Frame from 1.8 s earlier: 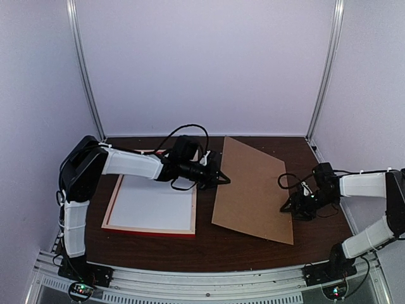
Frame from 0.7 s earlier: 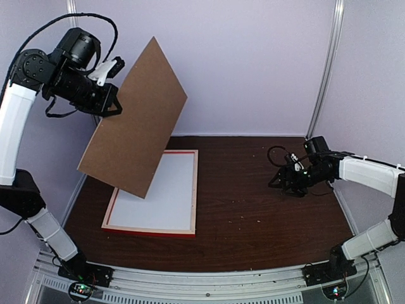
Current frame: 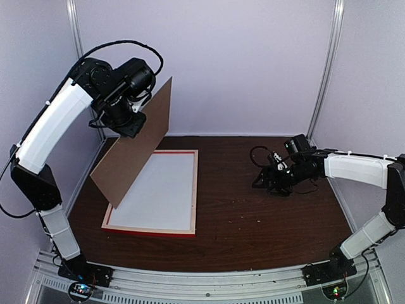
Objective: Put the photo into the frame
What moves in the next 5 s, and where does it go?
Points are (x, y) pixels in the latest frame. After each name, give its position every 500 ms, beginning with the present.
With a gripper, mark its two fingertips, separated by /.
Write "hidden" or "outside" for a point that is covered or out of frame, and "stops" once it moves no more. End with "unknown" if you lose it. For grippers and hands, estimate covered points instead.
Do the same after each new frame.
brown backing board: (135, 148) (155, 158) (163, 164) (166, 166) (170, 169) (172, 172) (184, 168) (201, 165) (210, 159) (207, 153) (207, 156)
robot's left gripper: (131, 133)/(131, 133) (156, 144)/(156, 144) (162, 149)/(162, 149) (166, 151)/(168, 152) (173, 155)/(177, 158) (181, 161)/(186, 163) (182, 160)/(190, 165) (164, 147)/(178, 155) (132, 150)/(147, 153) (108, 169)/(122, 167) (116, 184)/(128, 182)
robot's right gripper: (252, 186)/(266, 192) (228, 126)/(239, 139) (198, 111)/(209, 127) (192, 106)/(203, 123) (194, 120)/(206, 132) (205, 131)/(212, 136) (218, 134)/(222, 138) (243, 132)/(243, 132) (249, 131)/(249, 131) (250, 116)/(250, 116) (249, 123)/(249, 123)

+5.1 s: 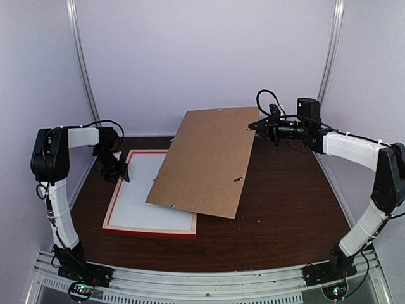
brown backing board: (208, 159) (211, 163) (215, 171) (214, 176) (212, 177) (207, 172) (205, 172) (205, 172) (203, 169) (202, 169) (201, 165)
red wooden picture frame: (157, 190) (168, 191) (188, 200) (194, 205) stops
robot's left gripper: (119, 184)/(129, 181) (129, 187)/(134, 186) (148, 195)/(153, 195) (151, 195)/(158, 195) (149, 170)/(161, 168) (163, 169)/(170, 164) (169, 167)/(170, 164) (169, 165)/(170, 164) (170, 152)/(170, 152) (170, 153)/(170, 153) (167, 153)/(167, 153)
robot's right gripper: (250, 126)/(250, 126) (252, 131)/(252, 131) (254, 138)/(254, 139) (254, 144)/(254, 144) (252, 144)/(252, 144) (248, 137)/(248, 138) (247, 140)/(247, 140) (248, 144)/(248, 144) (245, 151)/(247, 156) (244, 151)/(248, 161) (247, 152)/(252, 164)

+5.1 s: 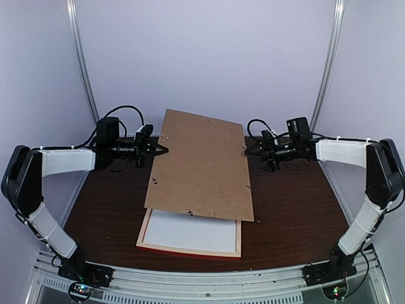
brown backing board: (201, 164) (199, 171) (191, 187) (193, 188) (194, 191) (195, 193) (195, 194) (195, 194) (195, 194) (195, 196) (195, 198)
robot's left gripper: (167, 151)/(167, 151) (168, 157)/(168, 157) (161, 170)/(161, 170) (164, 173)/(164, 173) (166, 176)/(166, 176) (166, 178)/(166, 178) (167, 179)/(167, 178) (168, 178)/(168, 178) (167, 180)/(167, 180) (166, 185)/(168, 181) (165, 191)/(169, 184)
robot's right gripper: (245, 153)/(251, 164) (243, 158)/(248, 169) (245, 165)/(252, 174) (245, 169)/(252, 179) (245, 171)/(252, 181) (245, 172)/(252, 181) (245, 173)/(252, 182) (245, 174)/(252, 183) (245, 175)/(252, 184) (240, 177)/(249, 184) (232, 174)/(242, 178)

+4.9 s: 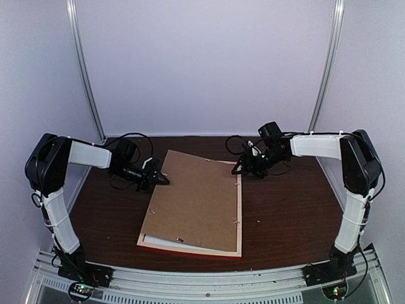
robot's left gripper: (166, 190)/(169, 183) (164, 195)/(170, 189) (164, 196)/(170, 190) (165, 197)/(171, 191) stops
robot's right gripper: (232, 173)/(242, 177) (230, 177)/(242, 177) (229, 182)/(240, 181) (227, 182)/(238, 180) (227, 185)/(238, 182) (227, 186)/(237, 184) (226, 191)/(237, 190) (226, 202)/(237, 200) (224, 218)/(236, 215) (224, 223)/(236, 219) (224, 226)/(236, 222)

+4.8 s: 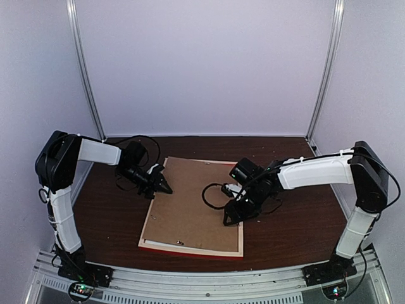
brown backing board: (196, 202) (196, 202) (196, 203) (196, 204) (196, 204) (197, 205) (197, 205) (197, 205) (201, 206) (207, 207) (214, 210)
red wooden picture frame: (197, 206) (197, 206) (197, 206) (197, 206) (197, 206) (197, 206) (197, 206) (197, 206) (201, 206) (207, 207) (214, 210)
robot's left gripper: (165, 198)/(172, 193) (165, 198)/(172, 193) (165, 200)/(174, 194) (164, 200)/(175, 195) (160, 200)/(172, 196) (155, 196)/(169, 193) (150, 192)/(165, 191) (151, 198)/(165, 196) (155, 204)/(165, 202) (160, 208)/(172, 207) (142, 185)/(163, 188)
robot's right gripper: (224, 225)/(237, 221) (223, 227)/(236, 224) (228, 212)/(242, 210) (231, 208)/(245, 207) (228, 206)/(242, 205) (228, 207)/(242, 206) (233, 203)/(247, 202) (234, 206)/(247, 205) (234, 207)/(247, 206) (246, 205)/(254, 204) (256, 206)/(260, 206)

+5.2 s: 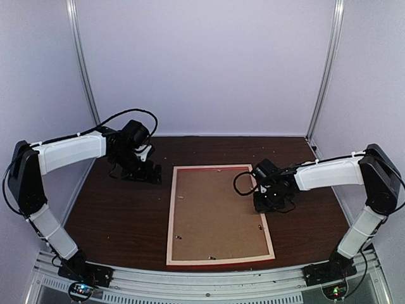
robot's left gripper: (139, 180)/(161, 183) (150, 188)/(170, 189) (165, 188)/(186, 191) (165, 188)/(186, 193) (165, 190)/(186, 196) (166, 192)/(186, 198) (168, 195)/(184, 200) (171, 196)/(182, 200) (175, 197)/(182, 200) (170, 192)/(185, 196) (170, 186)/(185, 189)

